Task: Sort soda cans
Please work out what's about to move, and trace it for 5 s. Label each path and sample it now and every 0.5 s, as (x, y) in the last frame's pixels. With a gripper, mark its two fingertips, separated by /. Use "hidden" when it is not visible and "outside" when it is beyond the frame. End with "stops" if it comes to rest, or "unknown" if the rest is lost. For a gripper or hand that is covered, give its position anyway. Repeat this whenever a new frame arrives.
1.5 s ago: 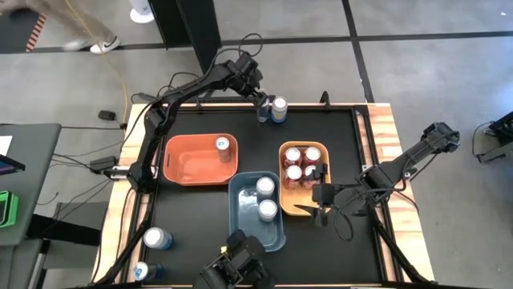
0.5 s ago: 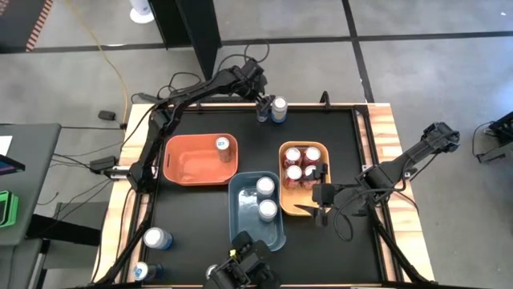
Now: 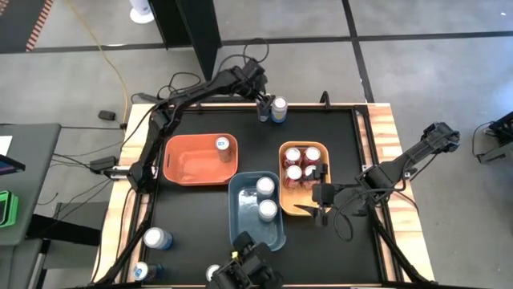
slim silver can: (263, 112) (263, 112) (263, 112) (263, 112) (263, 112) (263, 113) (256, 105) (232, 134) (219, 160) (219, 166) (222, 166)
left gripper: (262, 116)/(273, 101) (263, 116)/(273, 102) (264, 116)/(273, 104) (264, 116)/(273, 104) (264, 117)/(272, 105) (264, 120)/(273, 108) (256, 116)/(263, 104) (234, 149)/(239, 132) (220, 174)/(225, 158) (221, 178)/(227, 162) (225, 176)/(229, 161)

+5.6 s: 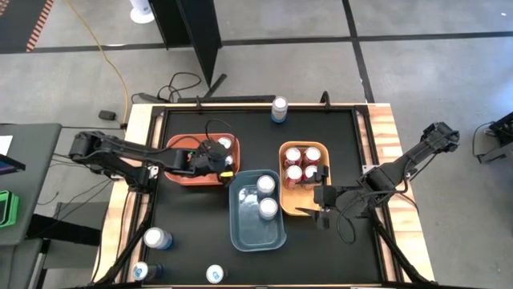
left gripper: (230, 173)/(233, 158) (230, 174)/(233, 156) (230, 170)/(228, 151) (234, 156)/(225, 138) (246, 139)/(242, 121) (263, 121)/(269, 101) (255, 121)/(259, 102) (240, 127)/(240, 109) (225, 132)/(220, 115) (221, 133)/(216, 116) (220, 133)/(214, 115)
right gripper: (294, 208)/(298, 183) (294, 208)/(298, 183) (294, 208)/(298, 183) (294, 207)/(298, 182) (294, 206)/(298, 181) (293, 204)/(298, 180) (290, 180)/(292, 159) (286, 150)/(284, 134) (281, 120)/(276, 108) (280, 115)/(273, 105) (280, 117)/(271, 107)

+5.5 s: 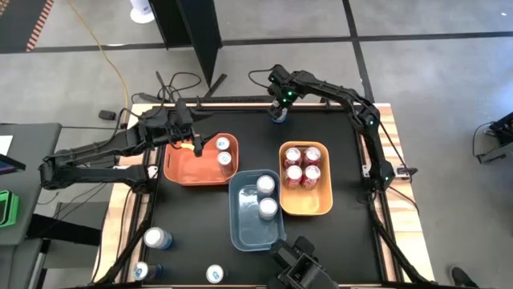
silver and blue can: (279, 110) (277, 114) (266, 134) (253, 172) (246, 189) stops
left gripper: (219, 132)/(213, 115) (219, 132)/(213, 115) (219, 132)/(213, 115) (219, 132)/(213, 115) (219, 133)/(213, 117) (220, 134)/(213, 119) (220, 134)/(213, 120) (220, 135)/(212, 121) (220, 135)/(212, 121) (220, 139)/(212, 124) (215, 158)/(213, 142)
right gripper: (279, 119)/(269, 109) (277, 123)/(267, 114) (267, 145)/(261, 131) (254, 183)/(249, 166) (246, 199)/(240, 182) (243, 200)/(238, 183) (242, 199)/(238, 183) (241, 199)/(237, 182) (240, 201)/(236, 182) (240, 203)/(235, 182) (244, 205)/(239, 184)

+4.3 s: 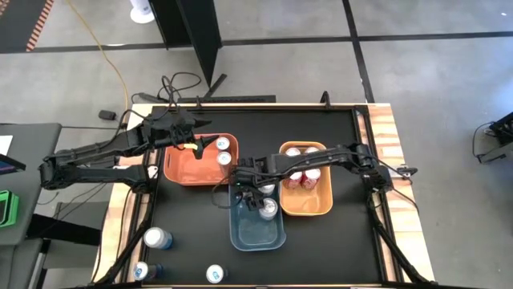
left gripper: (220, 136)/(212, 121) (220, 144)/(214, 129) (197, 193)/(209, 177) (186, 228)/(204, 215) (186, 245)/(201, 236) (186, 252)/(201, 240) (187, 259)/(200, 245) (192, 270)/(207, 254) (202, 286)/(218, 267) (206, 287)/(221, 269) (207, 287)/(221, 269)
right gripper: (240, 202)/(236, 181) (240, 204)/(235, 183) (256, 207)/(252, 184) (273, 213)/(271, 185) (287, 218)/(285, 187) (292, 223)/(290, 192) (297, 227)/(294, 197) stops

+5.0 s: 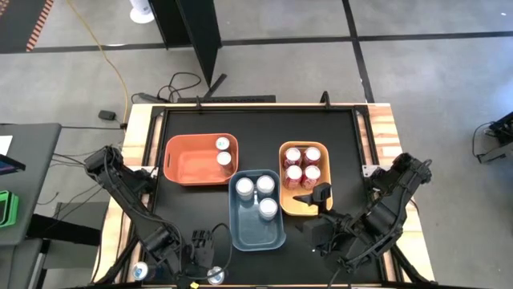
left gripper: (207, 287)/(221, 269) (209, 287)/(222, 270) (211, 286)/(223, 270) (211, 286)/(223, 270) (212, 286)/(223, 270) (212, 286)/(223, 270) (213, 285)/(224, 270) (213, 284)/(224, 270) (213, 284)/(224, 270) (214, 282)/(225, 268) (207, 274)/(218, 260)

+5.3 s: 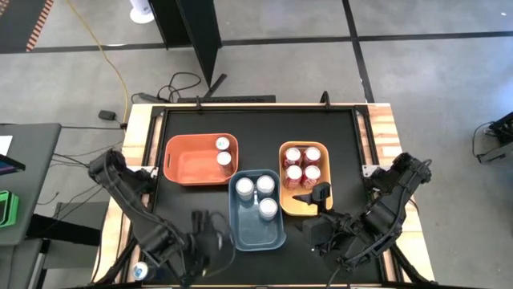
slim silver can: hidden hidden (200, 160) (204, 149) (212, 146) (213, 146) (213, 145) (210, 146) stops
left gripper: (200, 268)/(212, 254) (201, 216)/(209, 201) (202, 171)/(206, 156) (207, 158)/(208, 142) (216, 154)/(215, 139) (217, 154)/(216, 139) (217, 154)/(216, 138) (217, 154)/(214, 135) (206, 173)/(207, 152) (192, 196)/(198, 173) (181, 215)/(191, 189)
right gripper: (294, 225)/(292, 197) (297, 231)/(295, 203) (299, 234)/(297, 207) (295, 228)/(293, 200) (296, 230)/(294, 203) (296, 230)/(295, 204) (296, 230)/(295, 204) (296, 230)/(295, 204) (294, 227)/(293, 199) (291, 222)/(290, 193) (289, 218)/(288, 189)

